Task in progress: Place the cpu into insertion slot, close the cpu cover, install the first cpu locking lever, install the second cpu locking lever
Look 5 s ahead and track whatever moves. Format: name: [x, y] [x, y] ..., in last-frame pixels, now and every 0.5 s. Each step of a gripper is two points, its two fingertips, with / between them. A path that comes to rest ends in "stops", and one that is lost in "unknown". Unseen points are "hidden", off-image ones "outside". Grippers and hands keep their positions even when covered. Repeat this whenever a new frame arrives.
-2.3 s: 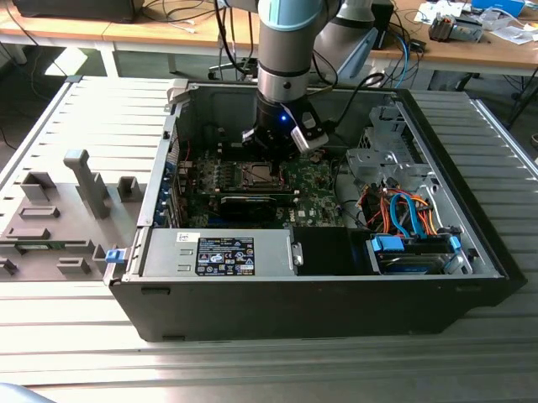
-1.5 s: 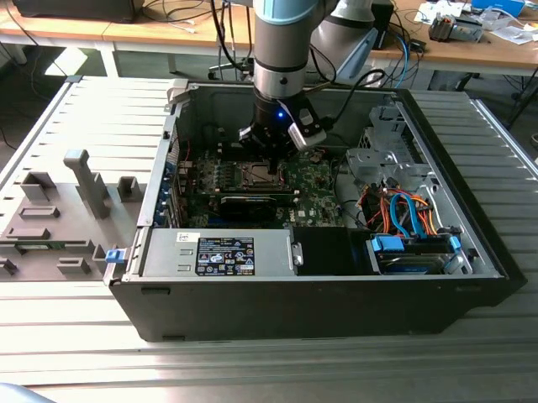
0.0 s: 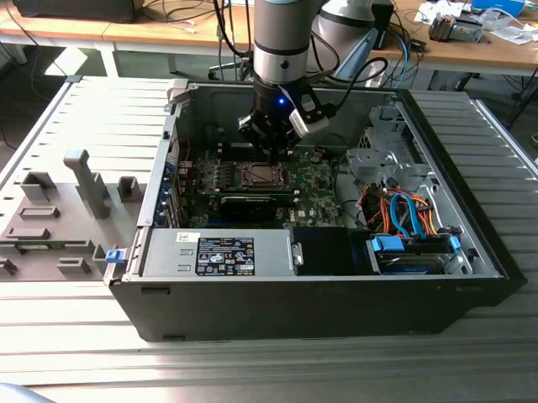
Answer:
gripper: [274, 163]/[274, 163] [274, 163]/[274, 163] [274, 163]/[274, 163] [274, 165]/[274, 165] [274, 166]/[274, 166] [275, 166]/[274, 166] [275, 167]/[274, 167] [273, 171]/[273, 171] [272, 173]/[271, 173] [270, 174]/[270, 174] [266, 175]/[266, 175]

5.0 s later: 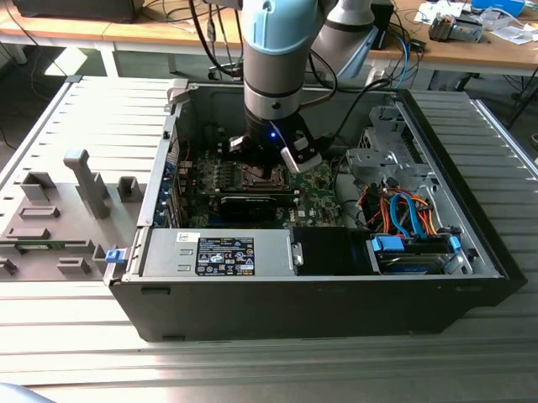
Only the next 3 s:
metal cpu locking lever: [274, 178] [271, 179] [269, 180] [268, 182] [267, 183] stops
gripper: [266, 175]/[266, 175] [260, 176]/[260, 176] [259, 180]/[259, 180] [258, 183]/[258, 183] stops

